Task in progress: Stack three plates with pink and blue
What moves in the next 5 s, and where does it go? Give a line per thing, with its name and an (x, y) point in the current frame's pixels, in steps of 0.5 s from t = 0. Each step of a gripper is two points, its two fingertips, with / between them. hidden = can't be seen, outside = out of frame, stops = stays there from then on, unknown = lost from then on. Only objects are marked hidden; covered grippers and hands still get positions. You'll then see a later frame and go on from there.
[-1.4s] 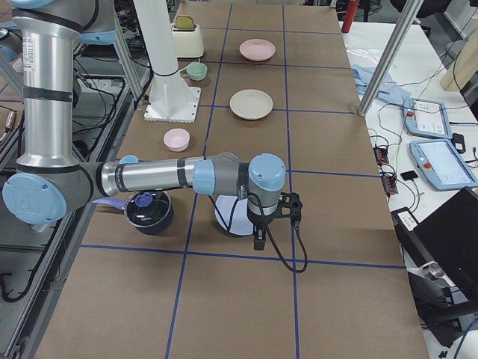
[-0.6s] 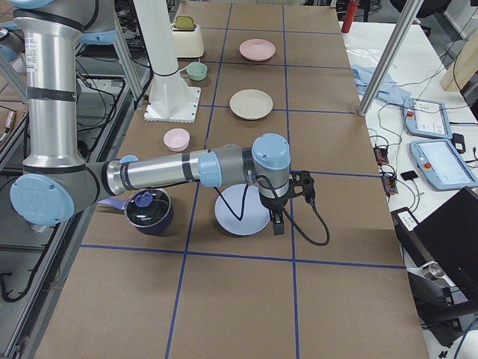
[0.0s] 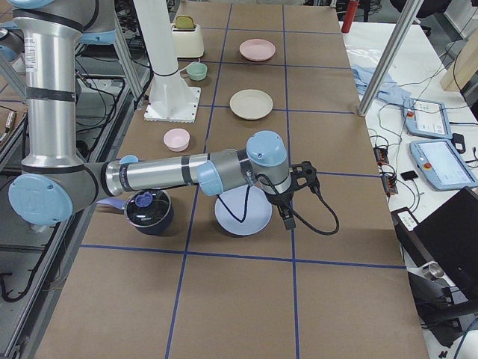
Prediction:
pink plate: (257, 49) (257, 49) (257, 49) (257, 49) (257, 49) (256, 50) (254, 50) (253, 50) (258, 49) (266, 63) (269, 76)
robot's left gripper: outside outside outside/(282, 0) (282, 10)/(277, 15) (273, 28)/(270, 32) (264, 39)/(262, 41) (260, 46)/(258, 48) (256, 43)/(256, 44) (262, 40)/(262, 40) (275, 47)/(275, 47) (270, 74)/(270, 74)
robot's right gripper: (280, 202)/(288, 227) (271, 202)/(277, 227) (270, 199)/(276, 224) (270, 199)/(276, 224) (270, 199)/(275, 224) (267, 201)/(273, 226) (264, 203)/(269, 229) stops

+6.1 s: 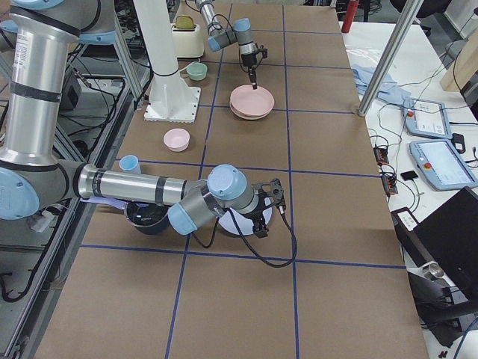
blue plate: (243, 210) (243, 210) (243, 210) (243, 210) (243, 210) (243, 210) (244, 208) (246, 202) (250, 189) (260, 152) (269, 116)
robot's left gripper: (255, 91)/(255, 91) (254, 91)/(254, 92) (256, 81)/(253, 85) (266, 61)/(261, 66) (275, 49)/(269, 55) (278, 46)/(272, 52) (278, 46)/(272, 52) (278, 46)/(272, 51) (278, 45)/(272, 51) (283, 34)/(276, 40) (295, 8)/(287, 17)
robot's right gripper: (261, 204)/(266, 230) (261, 204)/(266, 230) (260, 204)/(265, 230) (255, 204)/(257, 229) (248, 220)/(251, 243) (245, 226)/(246, 243) (242, 231)/(244, 241) (241, 234)/(242, 238) (259, 210)/(259, 211) (298, 153)/(298, 154) (290, 107)/(290, 108)

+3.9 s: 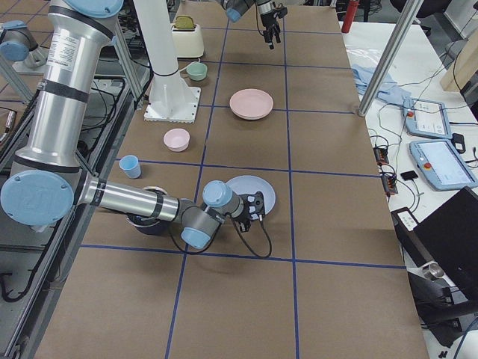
blue plate: (248, 197) (257, 161) (267, 125) (276, 89) (268, 90) (260, 94) (257, 96) (254, 99) (252, 100) stops
robot's left gripper: (278, 46)/(272, 51) (281, 39)/(275, 45) (292, 14)/(284, 22) outside/(288, 8) outside/(288, 7) outside/(288, 7) outside/(288, 7) outside/(289, 8) outside/(289, 8) outside/(284, 9) outside/(280, 0)
robot's right gripper: (251, 220)/(251, 221) (291, 167)/(291, 168) (296, 114)/(296, 115) (270, 101)/(270, 102) (257, 104)/(257, 105) (254, 107)/(254, 108) (251, 109)/(251, 110) (250, 109)/(249, 112) (254, 101)/(251, 114) (276, 106)/(276, 120) (297, 140)/(302, 156)

